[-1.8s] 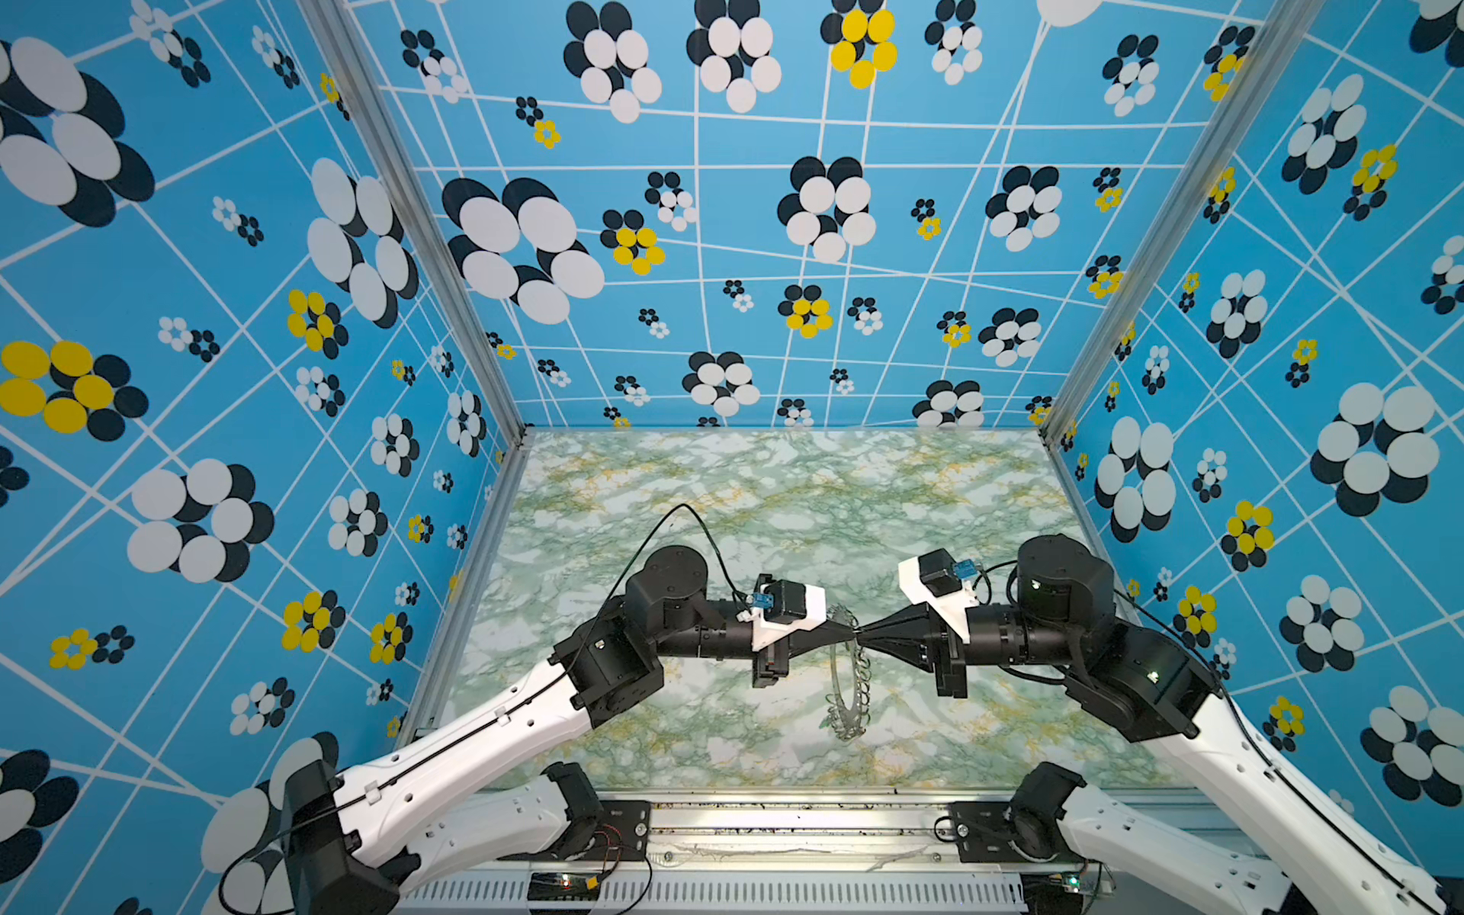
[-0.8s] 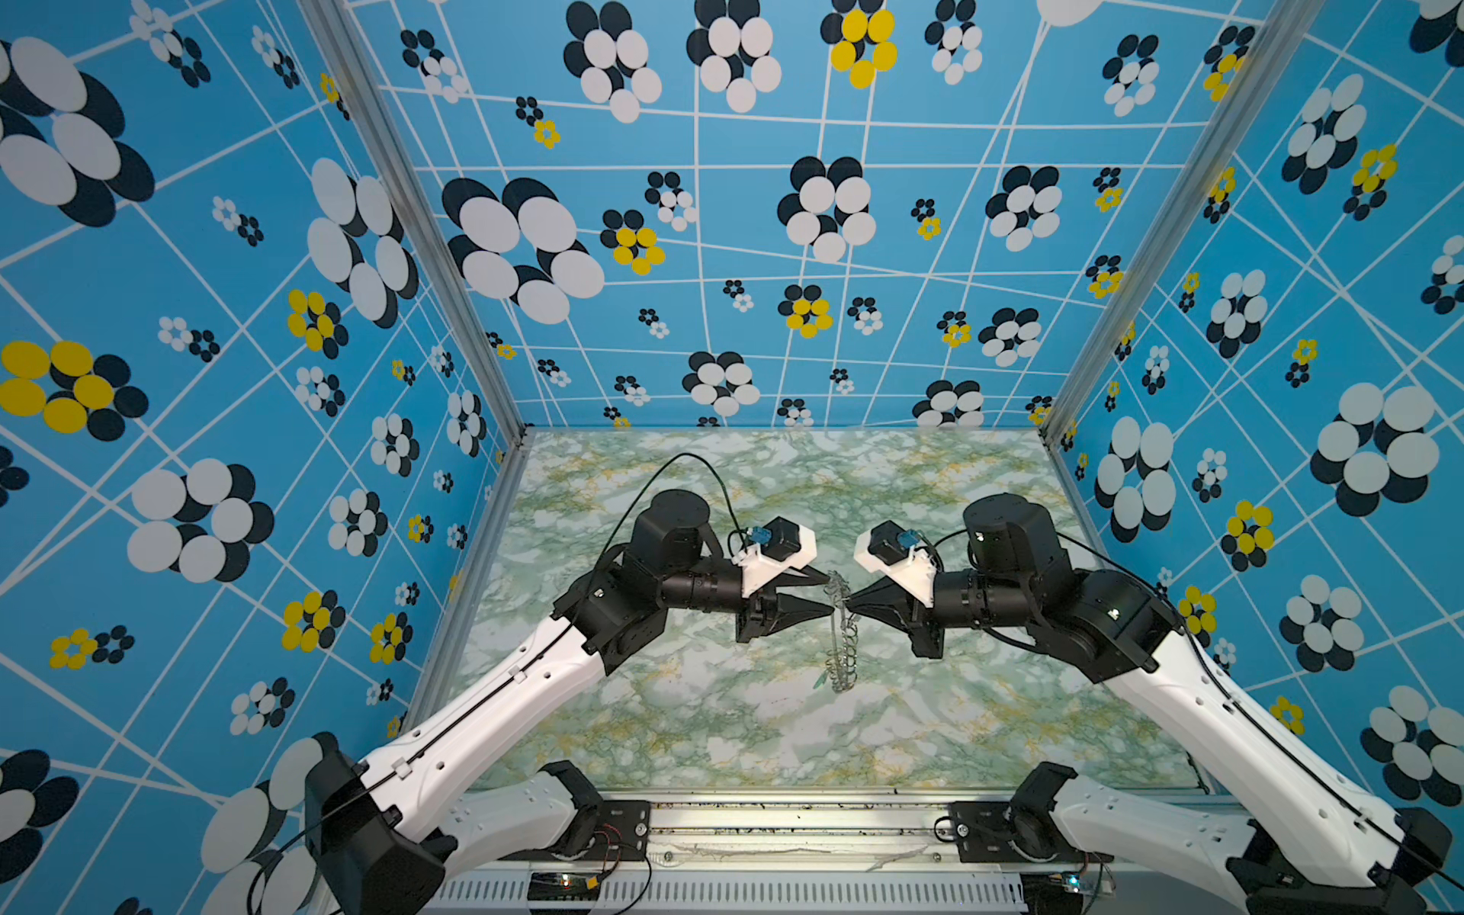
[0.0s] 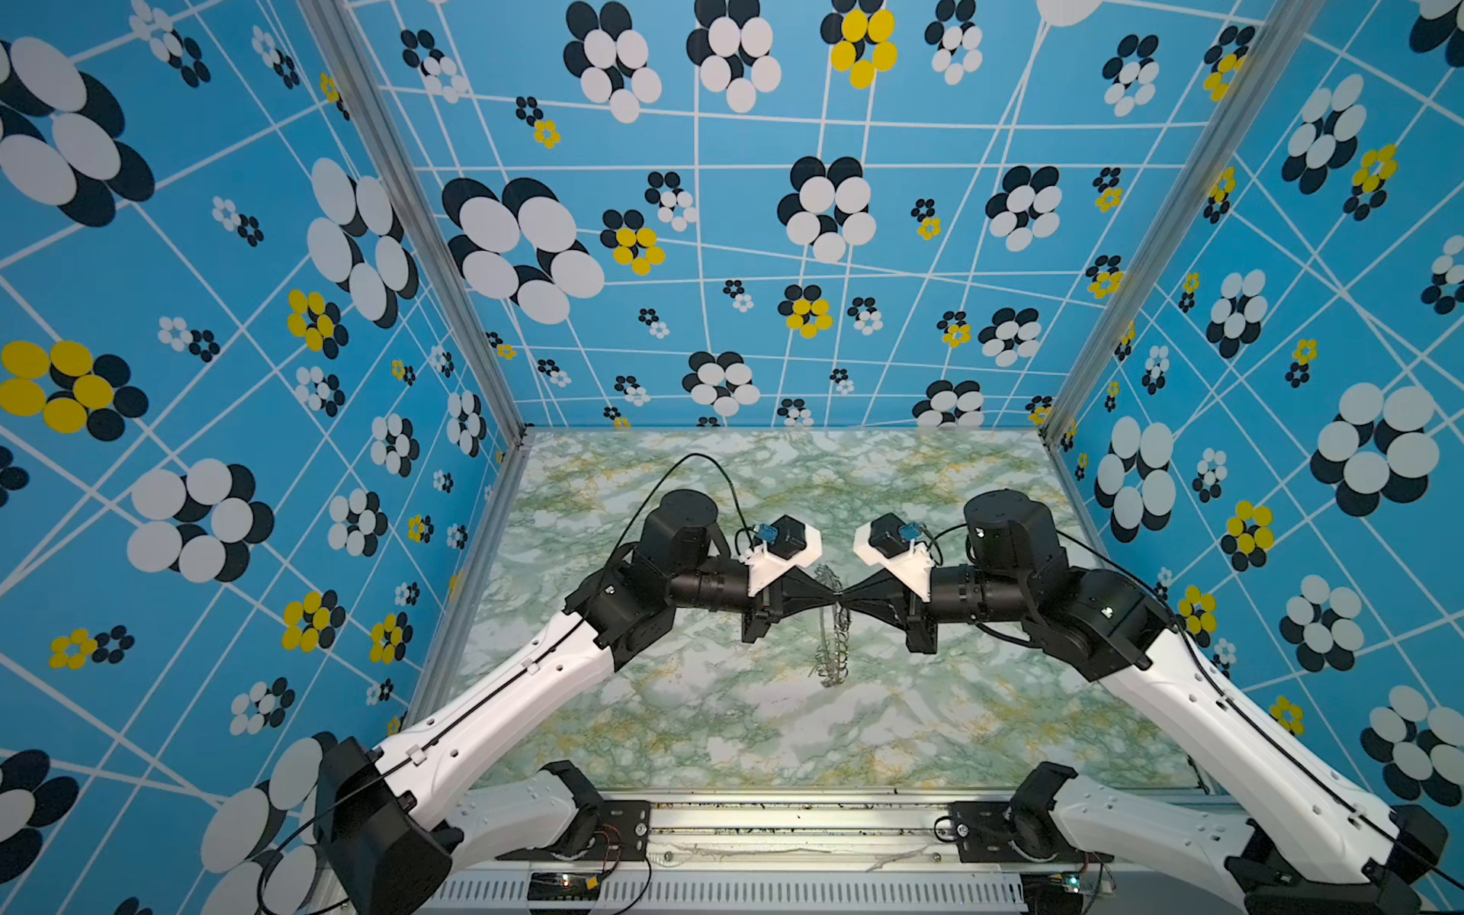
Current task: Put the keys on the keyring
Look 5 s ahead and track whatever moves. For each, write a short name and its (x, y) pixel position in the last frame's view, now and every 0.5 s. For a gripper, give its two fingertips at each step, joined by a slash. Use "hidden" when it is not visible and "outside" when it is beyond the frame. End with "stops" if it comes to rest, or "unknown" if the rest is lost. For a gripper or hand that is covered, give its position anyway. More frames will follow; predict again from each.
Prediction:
large metal keyring disc: (833, 627) (833, 638) (833, 622) (831, 624) (824, 618) (807, 601) (827, 615) (847, 619) (823, 622) (833, 627) (844, 620)
key with red tag: hidden hidden hidden hidden hidden hidden hidden (865, 558) (837, 602) hidden hidden
key with green tag: hidden (828, 702) hidden hidden (833, 689) hidden (872, 698) (881, 676) (771, 677) hidden hidden
robot's left gripper: (835, 597)/(835, 598) (834, 593)/(834, 594) (837, 584)/(837, 584) (837, 585)/(837, 585) (832, 576)/(832, 577) (835, 565)/(835, 565) (841, 563)/(841, 564) (841, 579)/(841, 580) stops
robot's right gripper: (840, 600)/(840, 600) (844, 611)/(849, 587) (849, 607)/(855, 584) (851, 593)/(853, 587) (846, 590)/(847, 590) (833, 585)/(833, 584) (848, 603)/(857, 576) (866, 588)/(874, 564) (862, 581)/(867, 563) (849, 603)/(852, 586) (851, 596)/(854, 584)

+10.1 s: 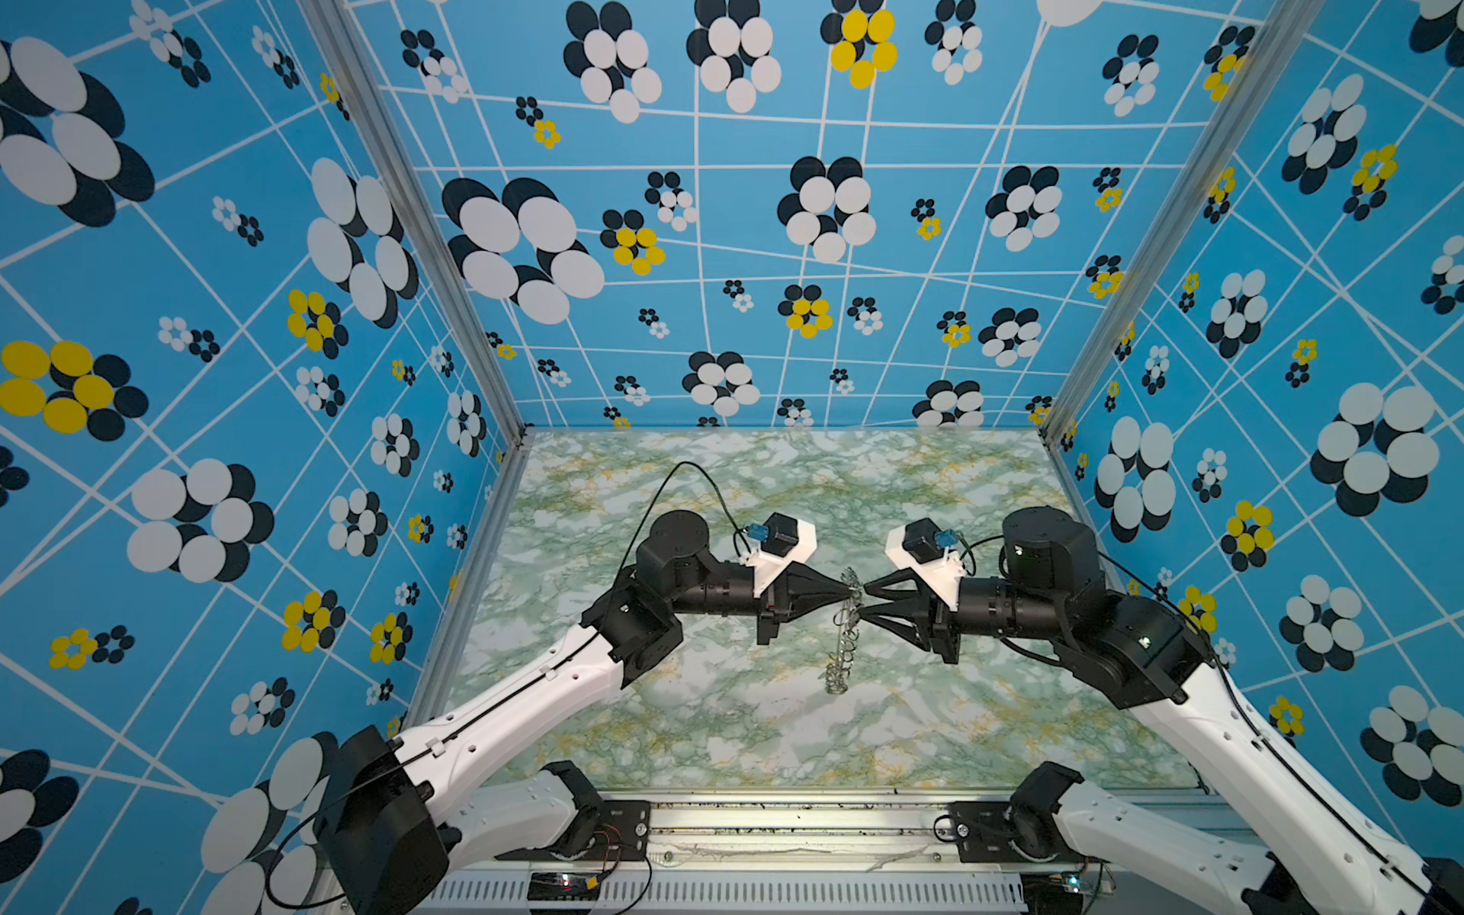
large metal keyring disc: (844, 631) (842, 625) (842, 624) (836, 617) (812, 592) (832, 611) (851, 629) (848, 635) (846, 641) stops
key with red tag: hidden hidden hidden (856, 620) (835, 613) (834, 609) (832, 606) (820, 611) (809, 615) hidden (814, 608)
key with green tag: hidden hidden hidden hidden hidden hidden (895, 680) (865, 689) (836, 698) hidden (808, 714)
robot's right gripper: (860, 612)/(865, 590) (857, 614)/(863, 589) (850, 613)/(855, 593) (852, 606)/(852, 605) (829, 601)/(829, 599) (817, 593)/(818, 592) (855, 617)/(862, 593) (869, 593)/(876, 570) (859, 586)/(862, 573) (855, 592)/(857, 580) (851, 601)/(853, 590)

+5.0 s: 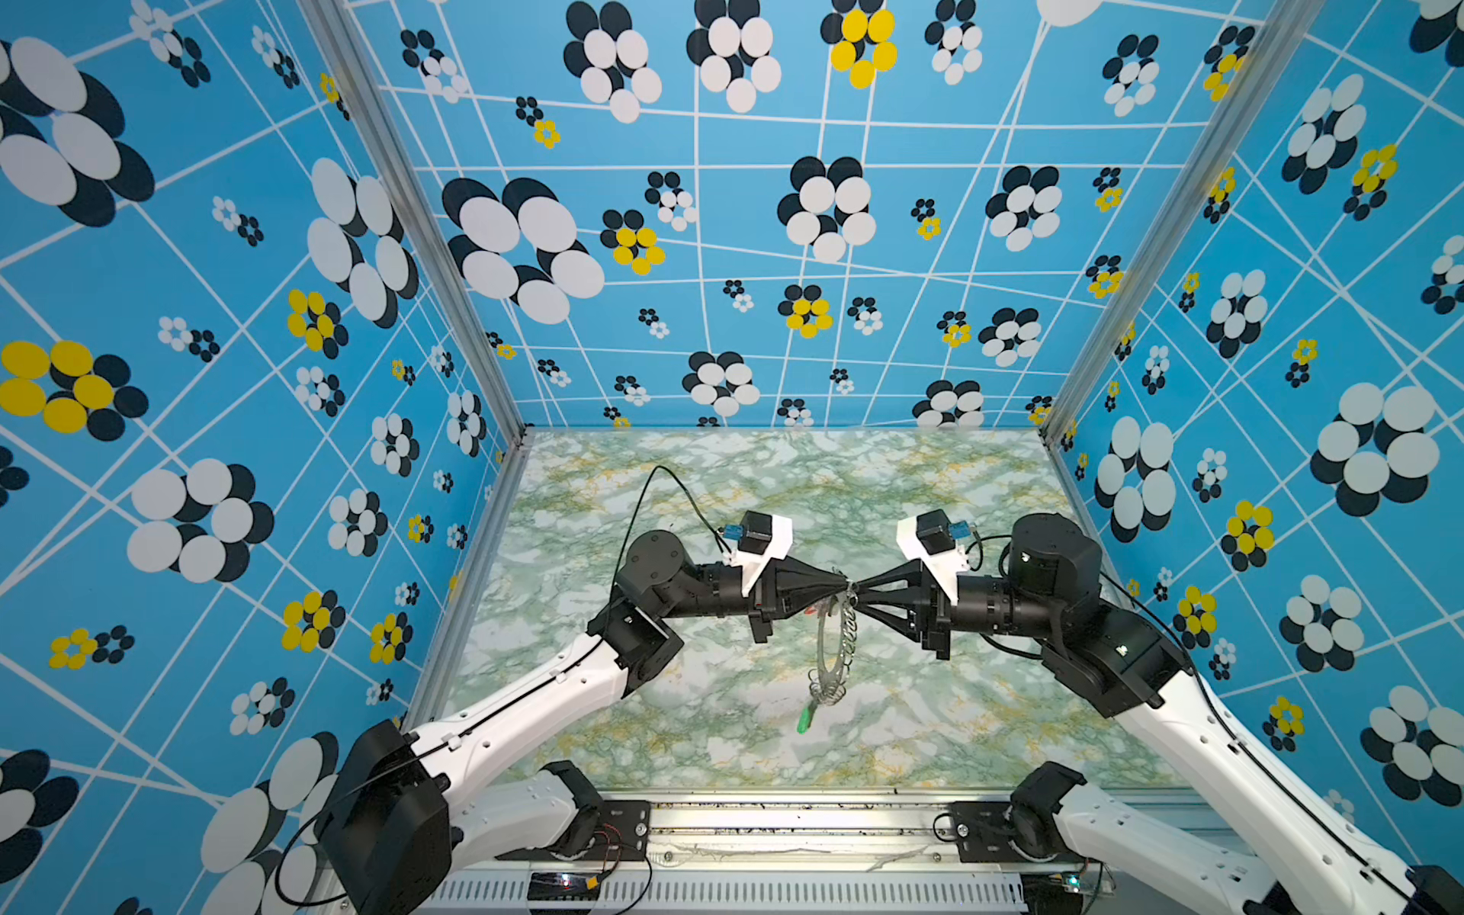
robot's left gripper: (846, 583)/(846, 584) (846, 584)/(846, 584) (849, 591)/(849, 591) (849, 589)/(849, 590) (845, 584)/(848, 598) (842, 598)/(844, 615) (843, 604)/(844, 614) stops
robot's right gripper: (851, 601)/(853, 590) (852, 601)/(854, 592) (852, 597)/(853, 592) (853, 595)/(853, 594) (853, 610)/(853, 609) (849, 610)/(849, 610) (846, 617)/(846, 616) (847, 617)/(847, 617) (847, 620)/(847, 619) (851, 623)/(851, 623) (853, 618)/(857, 594)

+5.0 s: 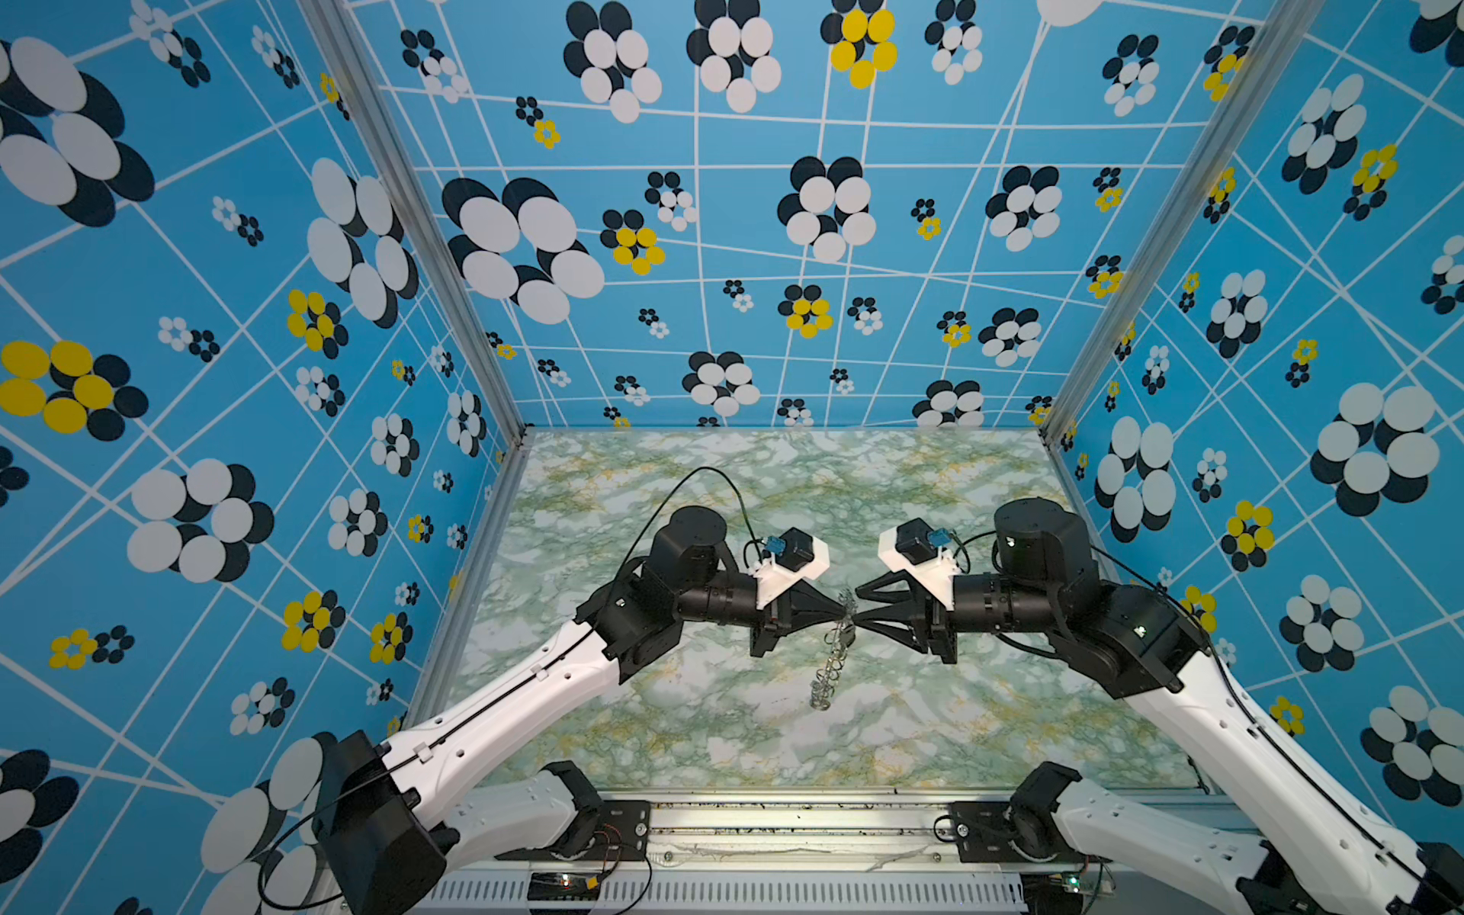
large metal keyring disc: (835, 647) (835, 622) (817, 586) (808, 624) (820, 598) (836, 630) (842, 624) (846, 618) (841, 623) (852, 617) (823, 615)
robot's left gripper: (844, 612)/(844, 613) (841, 588)/(841, 589) (841, 578)/(841, 578) (844, 575)/(845, 576) (847, 572)/(847, 573) (844, 572)/(844, 573) (843, 576)/(843, 577) (846, 580)/(846, 580) (844, 588)/(844, 588) (824, 557)/(837, 603) (748, 550)/(789, 595)
robot's right gripper: (853, 618)/(857, 594) (848, 620)/(853, 594) (846, 603)/(846, 602) (835, 605)/(835, 604) (831, 603)/(831, 600) (836, 607)/(836, 605) (854, 600)/(854, 598) (856, 592)/(856, 590) (858, 596)/(859, 594) (858, 584)/(859, 582) (828, 588)/(829, 587)

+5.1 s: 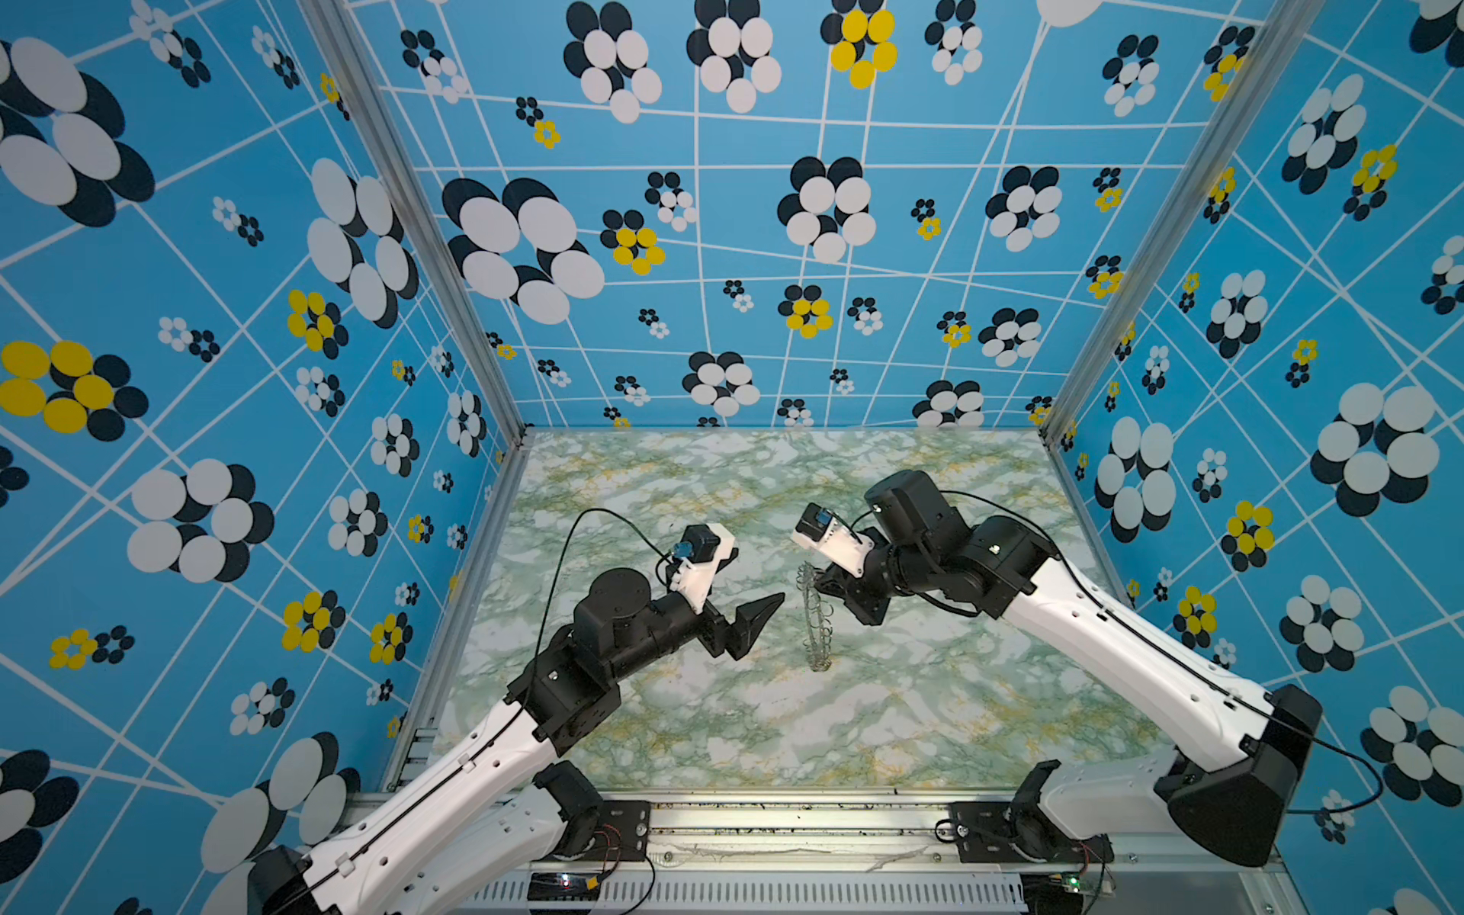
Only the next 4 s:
large metal keyring disc: (814, 615) (768, 599) (795, 637) (811, 650) stops
robot's left gripper: (740, 553)/(782, 596) (714, 557)/(762, 597) (715, 562)/(763, 600) (712, 567)/(762, 602) (698, 570)/(752, 600) (662, 574)/(720, 593) (613, 561)/(673, 570) (591, 552)/(649, 558) (593, 559)/(650, 564)
robot's right gripper: (819, 587)/(819, 585) (773, 567)/(773, 566) (842, 645)/(843, 644) (874, 677)/(876, 677) (888, 664)/(912, 660) (892, 612)/(941, 603) (930, 544)/(987, 544) (943, 545)/(999, 547) (950, 547)/(1007, 552)

